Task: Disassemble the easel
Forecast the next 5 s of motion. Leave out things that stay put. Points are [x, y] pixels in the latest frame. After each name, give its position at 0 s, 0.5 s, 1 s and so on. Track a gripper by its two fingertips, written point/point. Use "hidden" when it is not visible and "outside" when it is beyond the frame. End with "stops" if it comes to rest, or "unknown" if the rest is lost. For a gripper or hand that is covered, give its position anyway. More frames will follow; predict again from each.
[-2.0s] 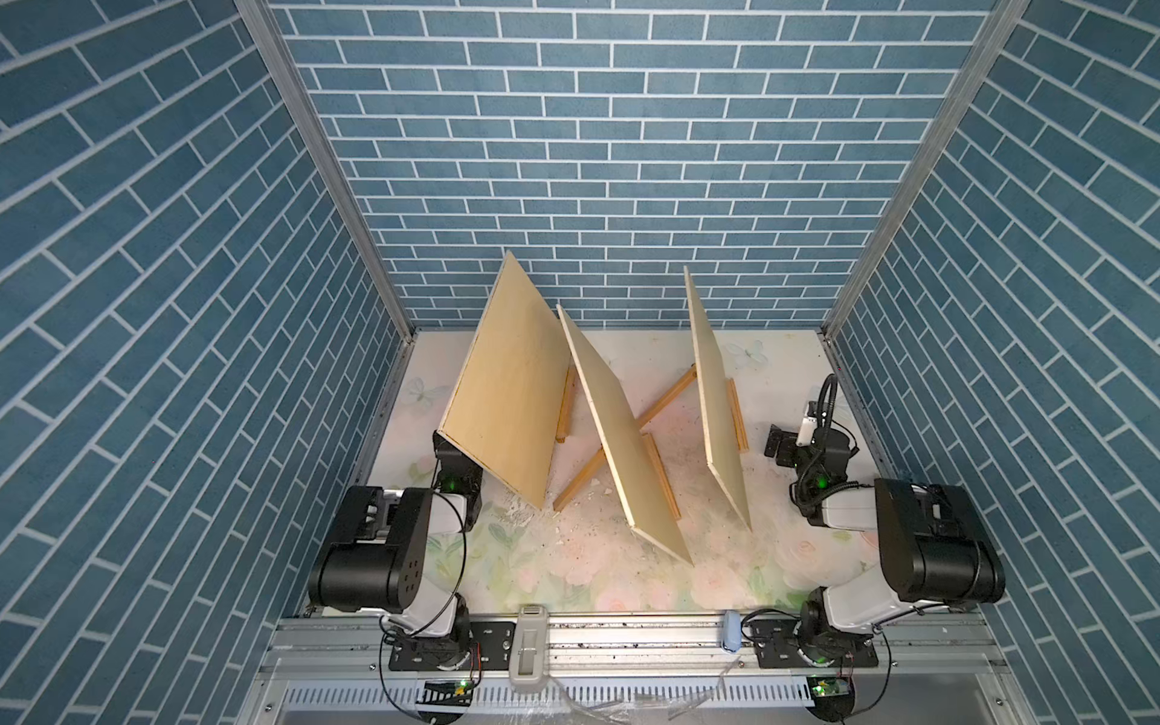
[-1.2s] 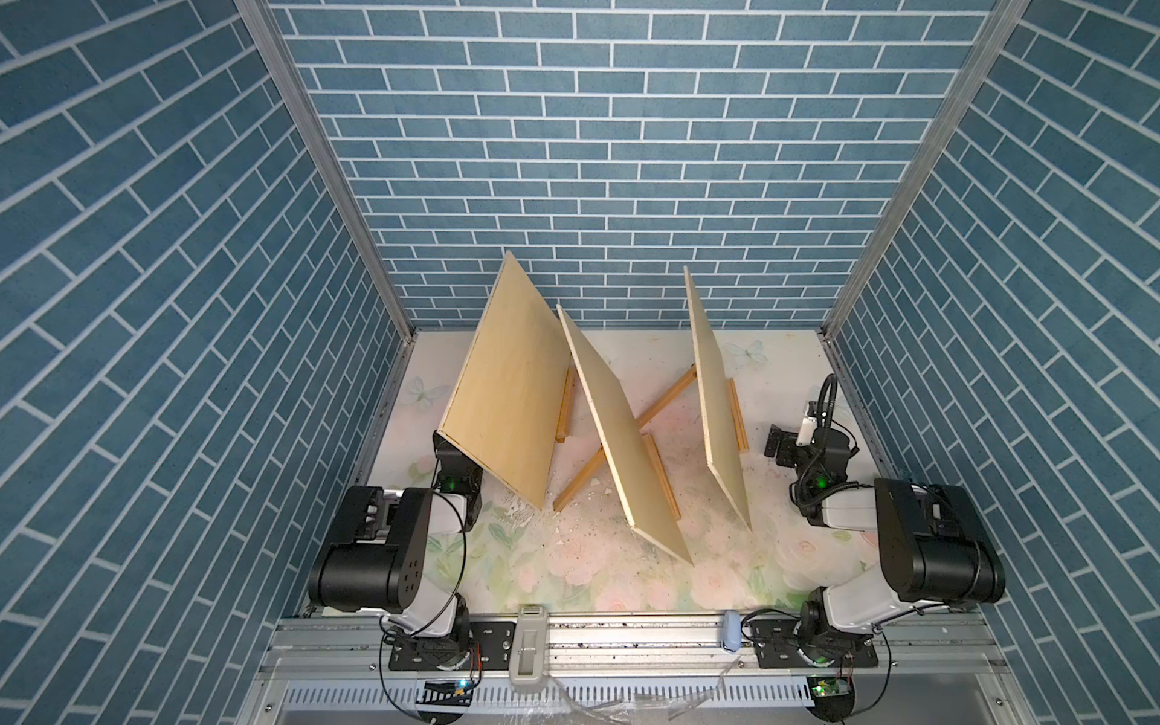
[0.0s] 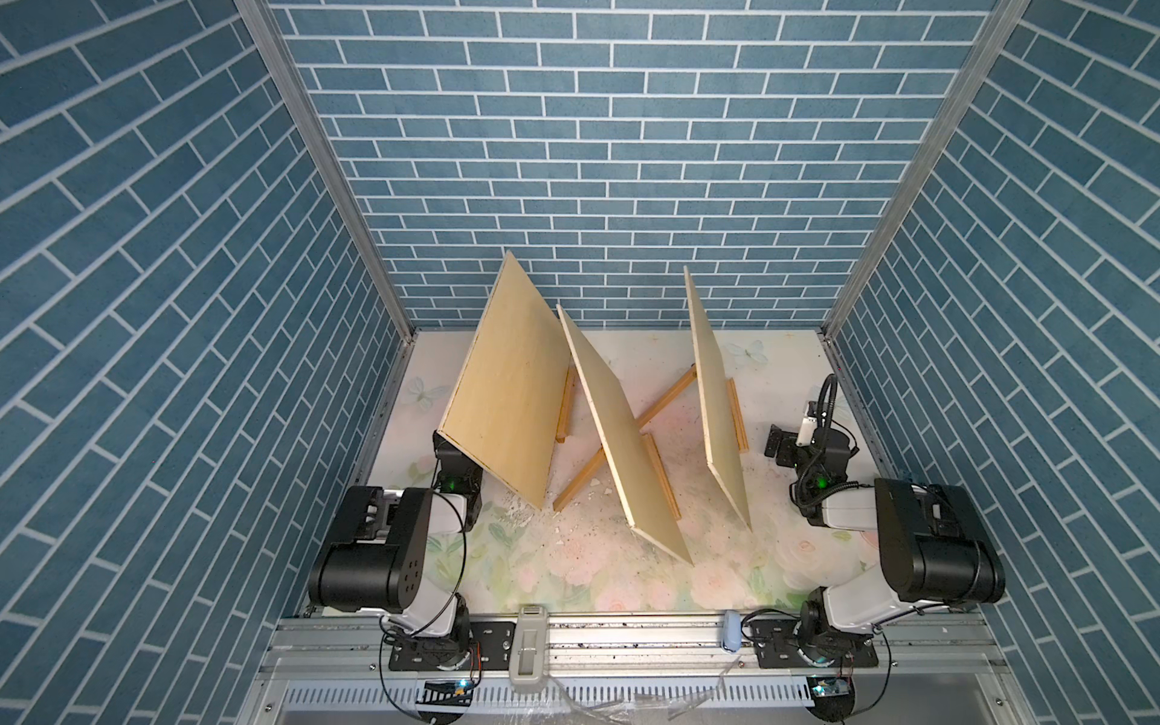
left gripper: [464, 415]/[471, 415] [415, 415]/[420, 411] [368, 431]/[373, 428] [350, 377]/[357, 375] [418, 354]/[422, 358] [459, 335]/[460, 343] [479, 312]/[480, 323] [489, 312]/[491, 324] [497, 317]/[500, 332] [509, 317]/[513, 332] [517, 320]/[520, 333]
right gripper: [767, 446]/[770, 435] [768, 448]/[772, 437] [781, 442]/[785, 431] [797, 428]/[801, 417] [788, 397]/[789, 388] [776, 386]/[776, 379] [753, 380]/[754, 373] [741, 381]/[743, 373] stops

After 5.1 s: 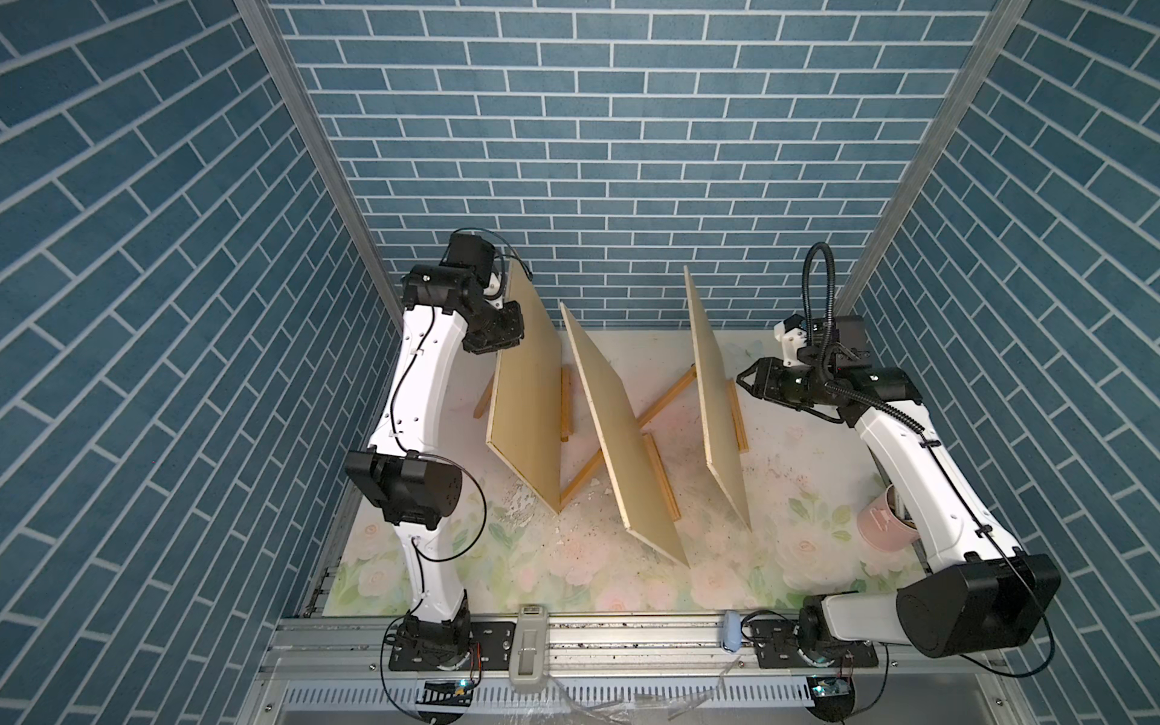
plywood board: [527, 386] [511, 385] [475, 375] [432, 377] [435, 411] [464, 400] [480, 404] [489, 410] [478, 413] stops
small wooden easel: [535, 382] [535, 382] [535, 382] [535, 382] [537, 382] [548, 381] [568, 380] [585, 379] stops
left gripper: [518, 321]/[522, 333] [500, 323]/[503, 337] [460, 333]/[464, 347] [424, 354]/[430, 366] [445, 353]/[450, 364] [468, 341]/[472, 351] [478, 346]/[481, 356] [480, 357]/[483, 365] [459, 373]/[462, 379] [448, 377]/[451, 382] [449, 374]/[452, 380]

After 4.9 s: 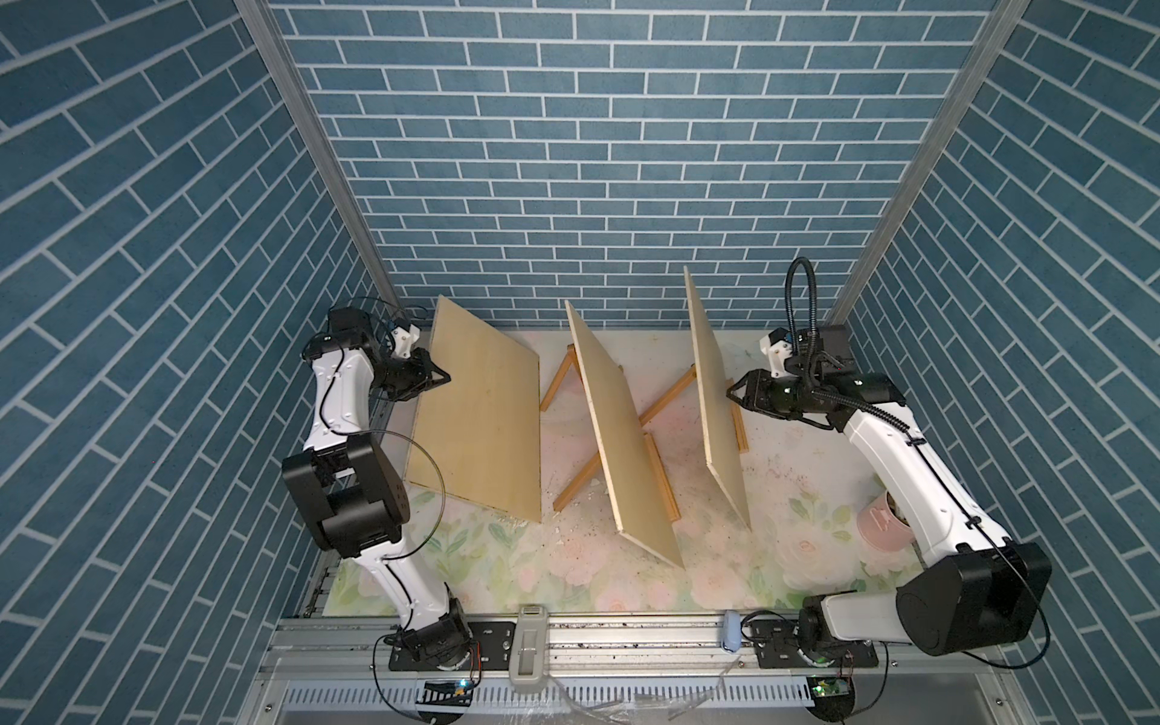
plywood board: [475, 411] [484, 408] [486, 410] [488, 422] [489, 435] stops
left gripper: [448, 373]/[451, 379] [453, 377]/[455, 382] [453, 382]/[455, 386] [451, 399]/[455, 402] [430, 410]/[435, 424] [425, 398]/[430, 413] [495, 386]/[498, 397] [551, 383]/[551, 392] [569, 378]/[568, 389] [578, 372]/[576, 385] [585, 368]/[581, 382]

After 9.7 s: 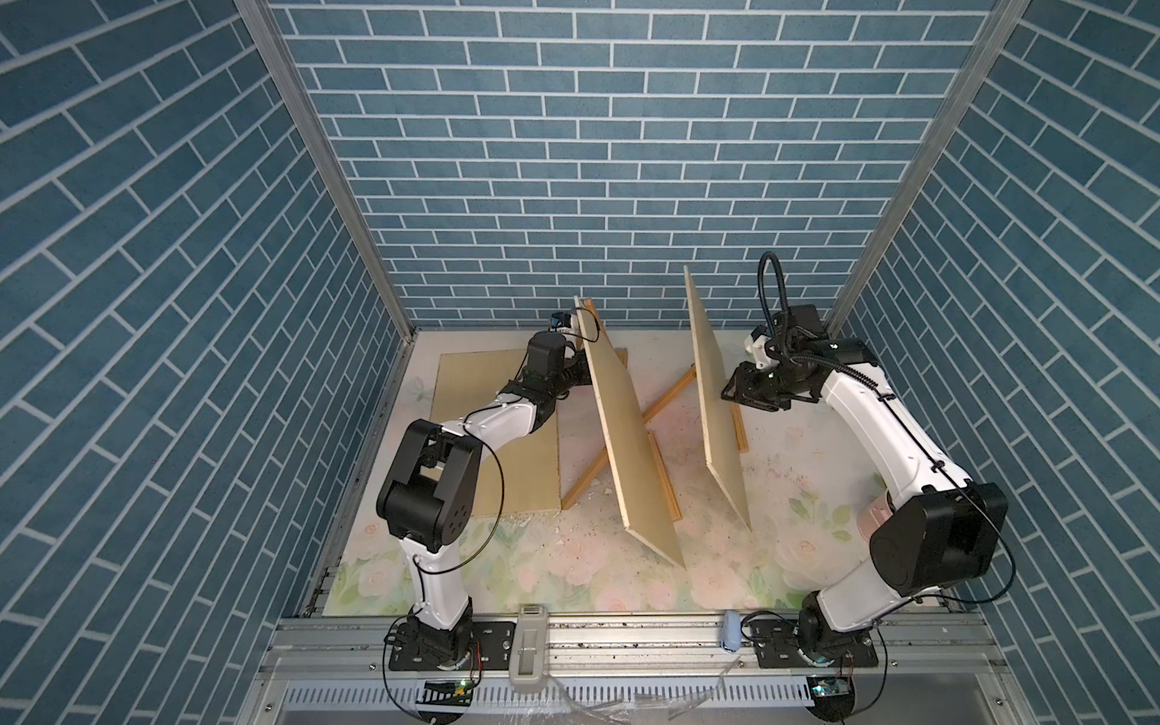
small wooden easel: [602, 361] [591, 365] [580, 369] [528, 365] [470, 344] [468, 312] [507, 289] [535, 281] [548, 281] [557, 285] [562, 286]
left gripper: [600, 362]/[596, 375] [588, 361]/[587, 374] [577, 359]/[578, 372] [530, 356]/[531, 369] [467, 344]/[469, 356] [446, 310]/[449, 322] [475, 275]/[478, 285] [504, 265]/[506, 274] [519, 266]/[521, 275] [528, 268]/[530, 277] [529, 266]/[531, 275]
right gripper: [721, 397]/[723, 390] [722, 398]/[724, 391] [723, 399]/[725, 393] [721, 398]/[723, 392] [726, 390]/[728, 382] [743, 359]/[745, 351] [696, 313]/[701, 302] [610, 290]/[619, 277] [581, 282]/[592, 271] stops

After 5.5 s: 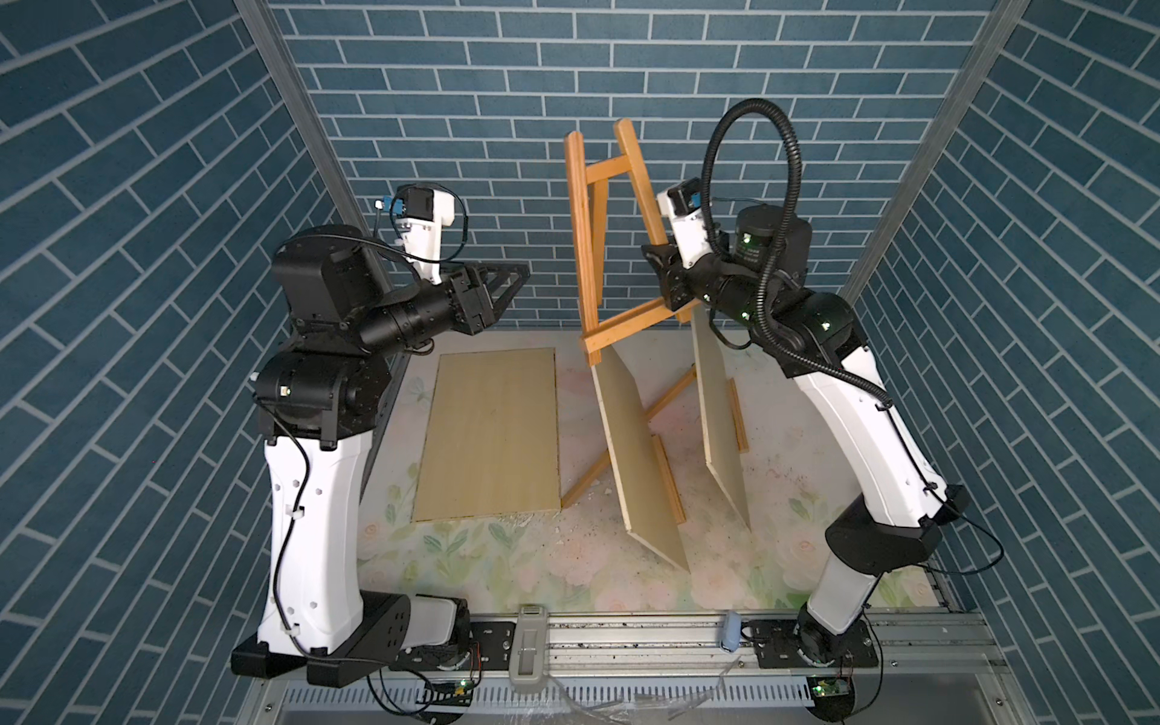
small wooden easel: [627, 248] [774, 266] [866, 335] [857, 378] [836, 376] [813, 371] [797, 378] stops
left gripper: [527, 266]/[527, 277] [523, 273]/[523, 282] [523, 278]/[523, 287] [522, 282]/[522, 290] [521, 280]/[522, 287] [519, 276]/[520, 283] [513, 270]/[513, 279] [513, 271]/[513, 280] [516, 299]/[517, 307] [525, 363]/[526, 370] [533, 399]/[533, 406]
right gripper: [642, 252]/[651, 245] [788, 299]/[798, 293] [874, 361]/[885, 355] [866, 387]/[877, 381] [846, 382]/[856, 376] [824, 374]/[833, 369] [808, 378]/[817, 373] [807, 376]/[818, 368] [811, 357]/[820, 348] [814, 345]/[820, 335] [814, 362]/[819, 352]

